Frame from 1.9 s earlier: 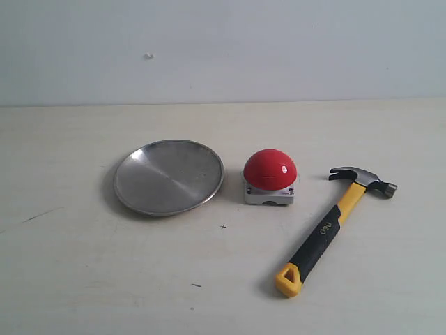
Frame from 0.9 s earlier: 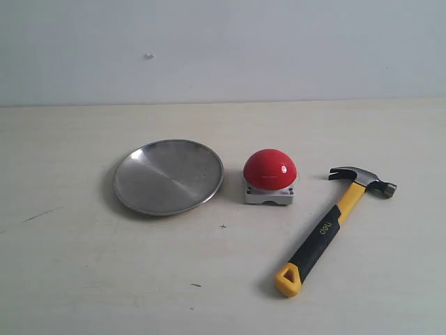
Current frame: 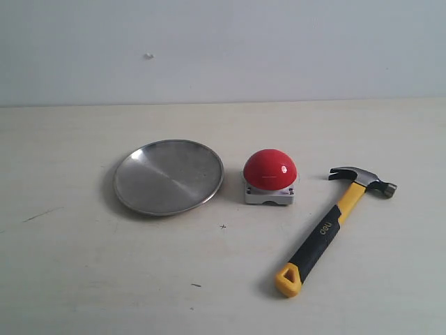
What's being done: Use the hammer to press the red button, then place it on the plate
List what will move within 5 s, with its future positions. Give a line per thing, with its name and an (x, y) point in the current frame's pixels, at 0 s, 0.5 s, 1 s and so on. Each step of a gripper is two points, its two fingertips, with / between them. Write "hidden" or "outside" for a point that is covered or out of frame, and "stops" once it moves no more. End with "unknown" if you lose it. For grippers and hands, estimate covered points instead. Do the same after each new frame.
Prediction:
robot's right gripper: outside outside outside (352, 73)/(352, 73) (372, 174)/(373, 174) (328, 170)/(329, 170) (326, 168)/(326, 168) (307, 140)/(308, 140) (294, 140)/(294, 140) (325, 191)/(325, 191) (324, 195)/(335, 205)

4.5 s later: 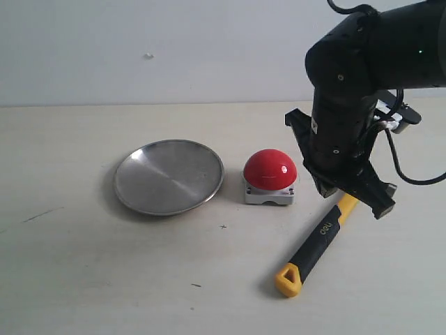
robot's right gripper: (325, 191)/(325, 191) (324, 195)/(335, 205) (338, 185)/(363, 206) (341, 170)/(367, 188) (330, 179)/(355, 198) (327, 183)/(351, 201) (346, 188)/(371, 204) (343, 192)/(367, 208) (341, 193)/(364, 209) (344, 196)/(361, 207) (343, 195)/(360, 206)

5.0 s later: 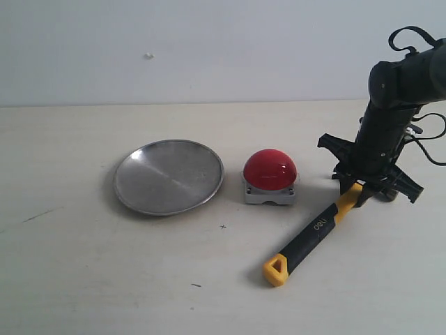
yellow and black claw hammer: (325, 221) (325, 221) (320, 211) (341, 225) (365, 236) (393, 242) (372, 228) (306, 217) (250, 209) (228, 208) (213, 212)
robot's right gripper: (343, 195)/(360, 206) (343, 195)/(359, 206) (339, 188)/(355, 199) (337, 190)/(355, 196) (350, 195)/(369, 197) (357, 199)/(376, 198) (347, 164)/(366, 164) (295, 149)/(309, 155) (253, 127)/(260, 139) (252, 124)/(259, 135) (227, 129)/(234, 139)

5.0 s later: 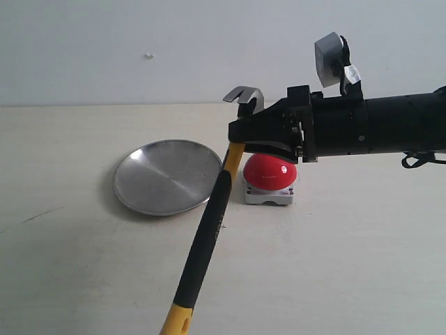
yellow and black claw hammer: (213, 212) (221, 206) (220, 200) (221, 200) (222, 200) (222, 200) (222, 200) (219, 194) (217, 188) (218, 180) (220, 172)
robot's left gripper: outside (89, 162)/(89, 162) (155, 196)/(173, 214) (187, 219)/(208, 243) (196, 227)/(222, 247) (222, 229)/(249, 252) (213, 237)/(241, 260) (220, 244)/(232, 253) (216, 229)/(227, 237) (214, 225)/(225, 233) (218, 208)/(230, 215)
robot's right gripper: (227, 129)/(234, 139) (237, 135)/(247, 145) (236, 129)/(247, 140) (238, 130)/(249, 140) (238, 130)/(249, 140) (239, 130)/(249, 141) (239, 130)/(250, 141) (240, 130)/(250, 141) (239, 122)/(249, 134) (238, 118)/(252, 135) (238, 114)/(258, 139)

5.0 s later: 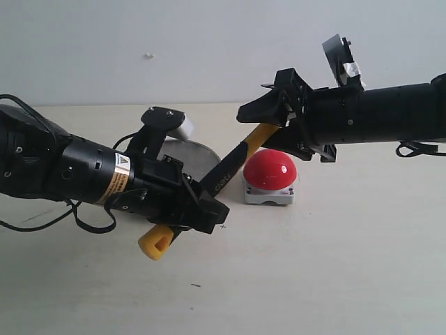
yellow and black claw hammer: (220, 172) (214, 166) (212, 144) (210, 134) (208, 126) (208, 126) (201, 122) (170, 96) (126, 99) (97, 128) (132, 156)
robot's left gripper: (218, 208)/(230, 215) (210, 202)/(222, 209) (206, 183)/(218, 189) (205, 170)/(219, 174) (204, 167)/(218, 170) (204, 167)/(218, 170) (199, 162)/(212, 164) (168, 133)/(183, 137) (128, 103)/(143, 115) (73, 150)/(86, 162) (113, 183)/(128, 193)
robot's right gripper: (238, 114)/(258, 139) (257, 128)/(283, 147) (399, 131)/(400, 131) outside outside outside outside stops

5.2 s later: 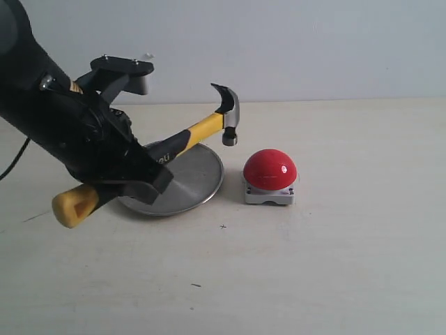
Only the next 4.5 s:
yellow and black claw hammer: (157, 155) (178, 143) (189, 141) (203, 149) (214, 125) (219, 83) (218, 120) (204, 114) (178, 112) (129, 142)
robot's left gripper: (144, 189)/(159, 197) (189, 188)/(206, 193) (201, 186)/(218, 191) (196, 190)/(214, 196) (208, 173)/(226, 178) (198, 66)/(219, 70) (185, 241)/(202, 249) (187, 138)/(204, 141) (183, 145)/(194, 139) (144, 175)/(156, 169)

